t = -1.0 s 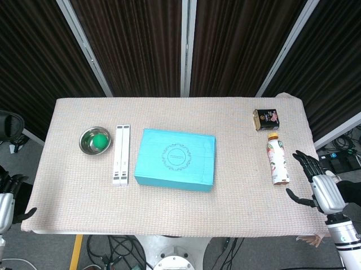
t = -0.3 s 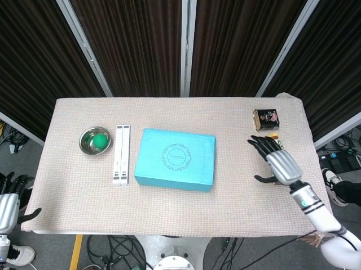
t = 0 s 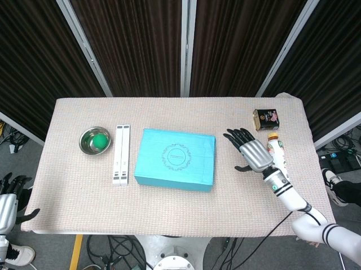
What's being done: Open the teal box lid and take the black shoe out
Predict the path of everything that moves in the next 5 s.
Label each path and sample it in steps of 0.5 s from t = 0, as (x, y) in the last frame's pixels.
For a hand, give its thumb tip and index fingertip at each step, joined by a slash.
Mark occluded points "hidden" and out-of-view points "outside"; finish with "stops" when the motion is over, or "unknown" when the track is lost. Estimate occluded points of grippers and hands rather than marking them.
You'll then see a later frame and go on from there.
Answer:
teal shoe box with lid: (175, 160) (175, 160) (162, 160) (161, 161) (168, 137) stops
black shoe: hidden hidden hidden (168, 165) (168, 165) (168, 163) (168, 163) (168, 163) (168, 163) (168, 161) (153, 150)
left robot hand: (39, 209)/(32, 178) (39, 209)/(32, 178) (41, 209)/(33, 179) (41, 209)/(33, 178) (39, 209)/(32, 178) (46, 200)/(42, 168) (93, 180)/(98, 149) (142, 175)/(155, 146) (158, 170)/(172, 146) (161, 168)/(171, 149) (143, 156)/(151, 135)
right robot hand: (235, 167)/(223, 134) (214, 163)/(199, 135) (203, 163)/(192, 151) (208, 156)/(194, 140) (202, 124)/(212, 114) (216, 119)/(237, 101) (247, 121)/(271, 94) (268, 122)/(294, 96) (275, 123)/(300, 99) stops

